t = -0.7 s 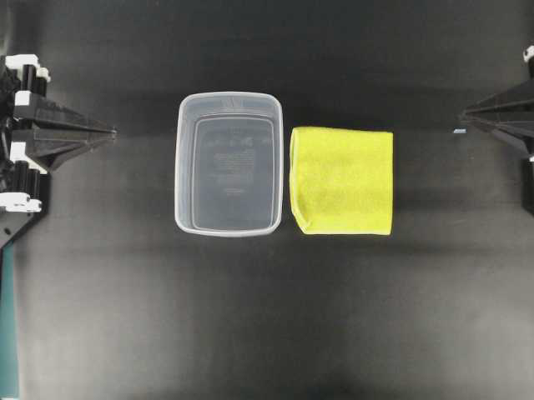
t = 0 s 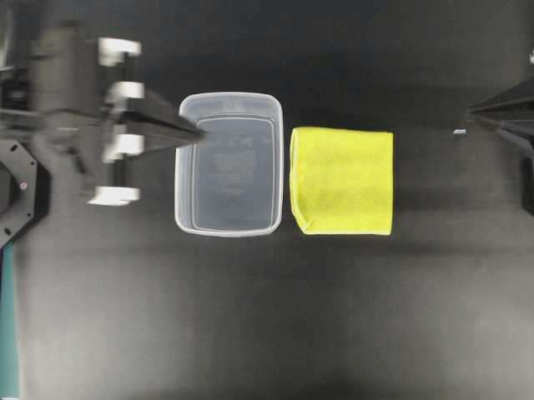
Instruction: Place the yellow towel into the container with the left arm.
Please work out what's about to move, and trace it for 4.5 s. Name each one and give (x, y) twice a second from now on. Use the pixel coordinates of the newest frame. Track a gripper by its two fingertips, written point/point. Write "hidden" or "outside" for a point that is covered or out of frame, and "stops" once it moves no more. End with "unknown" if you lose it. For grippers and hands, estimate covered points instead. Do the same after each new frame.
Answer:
yellow towel: (341, 181) (341, 181) (341, 181) (342, 181) (341, 179) (316, 165) (248, 143) (243, 151) (238, 159) (235, 164)
robot's left gripper: (202, 129)/(202, 135) (314, 98)/(315, 163) (367, 132)/(362, 189) (350, 149)/(346, 199) (341, 178)/(340, 186) (341, 152)/(339, 163) (239, 120)/(238, 131) (238, 125)/(237, 136) (238, 112)/(235, 166) unknown
robot's right gripper: (486, 113)/(486, 95) (512, 122)/(512, 53) (528, 117)/(525, 49) (532, 118)/(529, 51) (532, 119)/(529, 51) outside/(532, 51) outside outside outside unknown

